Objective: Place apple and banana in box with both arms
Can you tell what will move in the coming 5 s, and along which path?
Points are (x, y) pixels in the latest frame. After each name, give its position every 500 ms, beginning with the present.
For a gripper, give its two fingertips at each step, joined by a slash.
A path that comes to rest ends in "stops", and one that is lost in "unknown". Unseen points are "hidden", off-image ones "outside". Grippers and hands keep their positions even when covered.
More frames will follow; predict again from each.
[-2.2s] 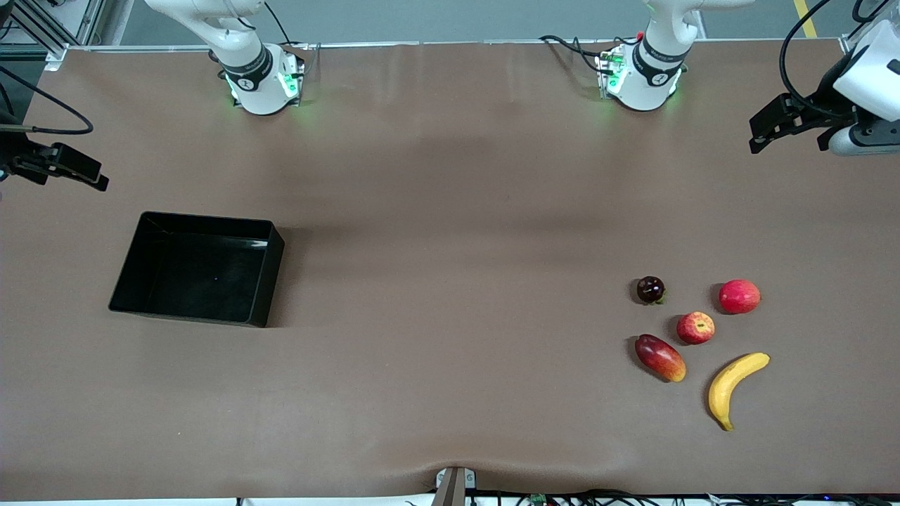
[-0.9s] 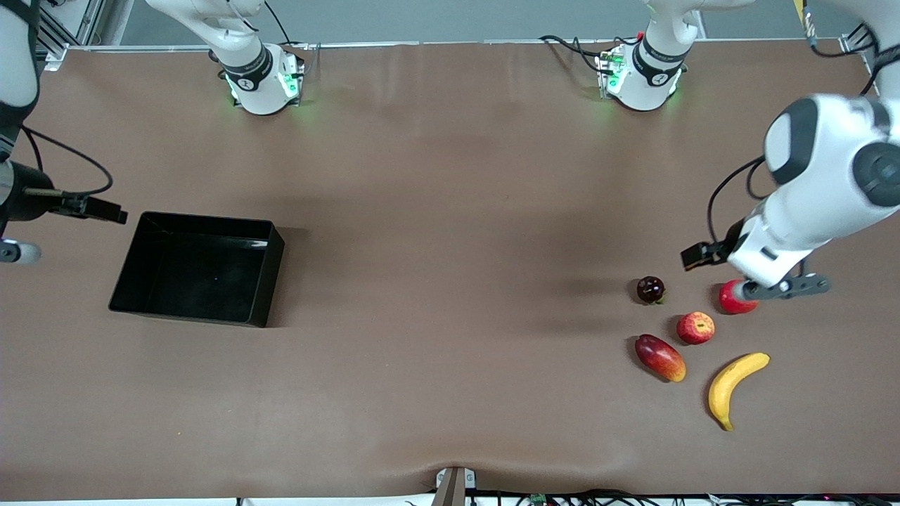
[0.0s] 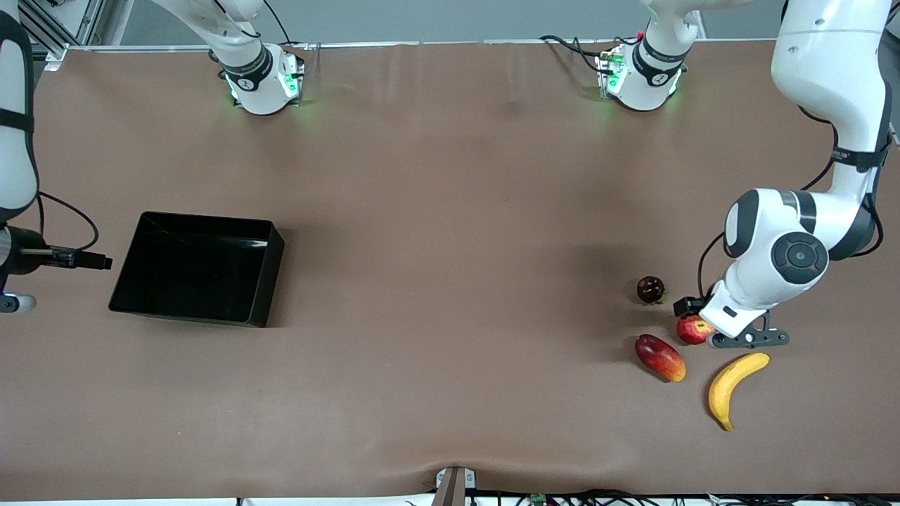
black box: (197, 268) (197, 268) (197, 268) (197, 268) (201, 268) (233, 263) (314, 260) (395, 257) (453, 262) (470, 264) (471, 264)
red-yellow apple: (695, 327) (695, 327) (695, 327) (695, 327) (695, 327) (695, 327) (695, 327) (695, 327) (692, 327) (664, 302) (562, 261)
robot's left gripper: (682, 315)/(725, 312) (689, 328)/(732, 325) (680, 331)/(721, 328) (675, 334)/(715, 331) (675, 334)/(714, 332) (678, 334)/(718, 331) (677, 333)/(716, 329) (675, 331)/(712, 328) (675, 330)/(705, 328) (658, 306)/(692, 303) (532, 255)/(563, 248)
robot's right gripper: (63, 258)/(107, 263) (84, 259)/(122, 263) (107, 259)/(135, 261) (130, 259)/(132, 259) (128, 255)/(130, 255) (153, 261)/(155, 261) (242, 259)/(244, 259) (326, 252)/(328, 252) (385, 255)/(387, 255) (397, 256)/(407, 256) (343, 246)/(380, 248)

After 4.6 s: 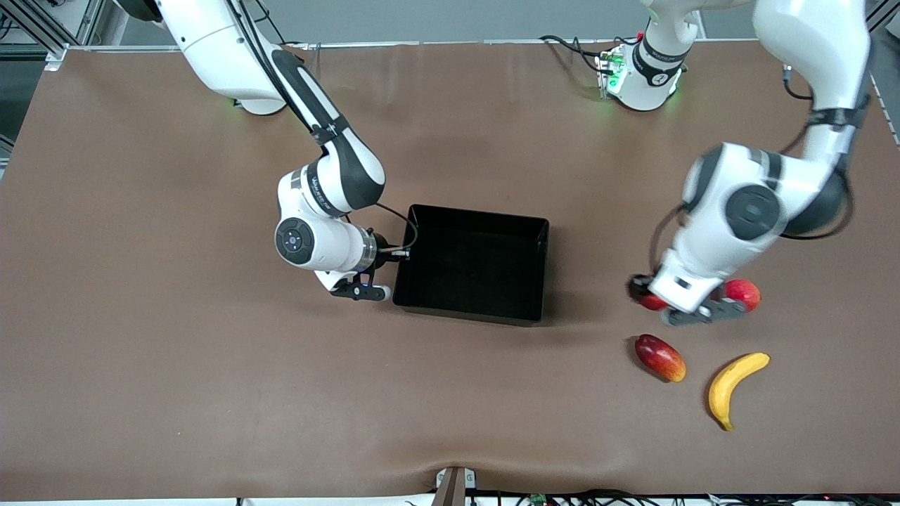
red-yellow apple: (654, 294) (528, 249) hidden hidden hidden hidden (503, 257) stops
robot's left gripper: (634, 295)/(667, 290) (510, 245)/(541, 239) (493, 256)/(521, 251) (490, 260)/(517, 255) (479, 265)/(515, 257) (507, 270)/(548, 257) (626, 304)/(673, 299) (690, 329)/(735, 340) (715, 353)/(757, 375) (711, 362)/(749, 388) (716, 374)/(738, 389)
robot's right gripper: (391, 254)/(409, 255) (314, 246)/(355, 247) (215, 236)/(262, 242) (100, 208)/(157, 215) (51, 196)/(108, 198) (47, 197)/(106, 195) (34, 194)/(93, 194) (38, 192)/(97, 191) (40, 193)/(100, 191) (67, 197)/(128, 191) (43, 188)/(103, 186)

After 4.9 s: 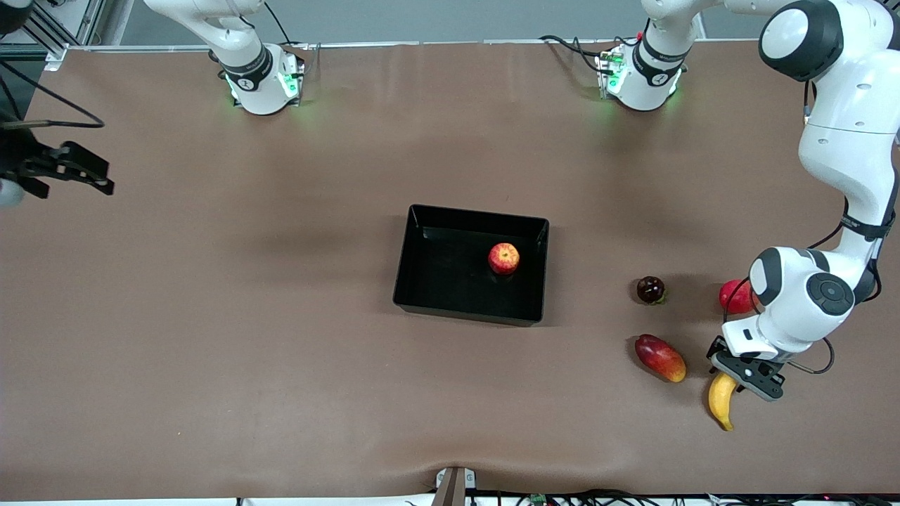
yellow banana: (730, 387) (733, 380) (735, 373) (614, 321) (495, 275) (466, 268) (448, 263) (449, 266) stops
robot's left gripper: (713, 371)/(740, 389) (742, 389)/(758, 400) (723, 352)/(742, 362) (597, 294)/(615, 299) (478, 263)/(495, 266) (438, 262)/(454, 265) (432, 259)/(447, 261) (432, 263)/(446, 266) (438, 267)/(451, 270) (428, 268)/(459, 273) (436, 276)/(476, 279)
robot's right gripper: (50, 192)/(110, 189) (40, 199)/(98, 197) (33, 219)/(92, 217) (3, 217)/(61, 218) (7, 216)/(63, 216) (19, 219)/(77, 219) (22, 200)/(81, 200) (10, 196)/(69, 198) (12, 200)/(71, 201) stops

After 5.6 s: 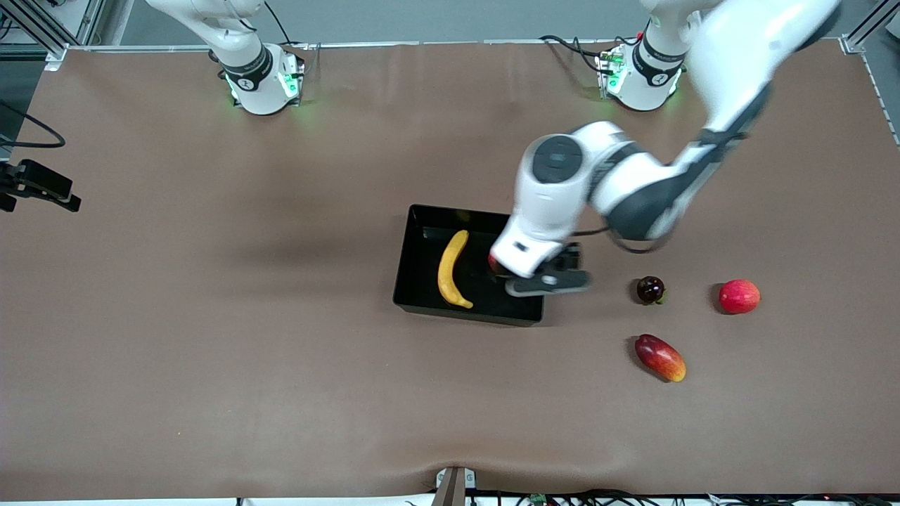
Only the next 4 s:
robot's left gripper: (508, 279)/(552, 275) (618, 277)/(667, 271) (683, 261)/(736, 256) (687, 262)/(740, 258) (683, 272)/(737, 269) (679, 266)/(734, 261) (702, 251)/(759, 244) (732, 223)/(792, 216) (743, 170)/(804, 169)

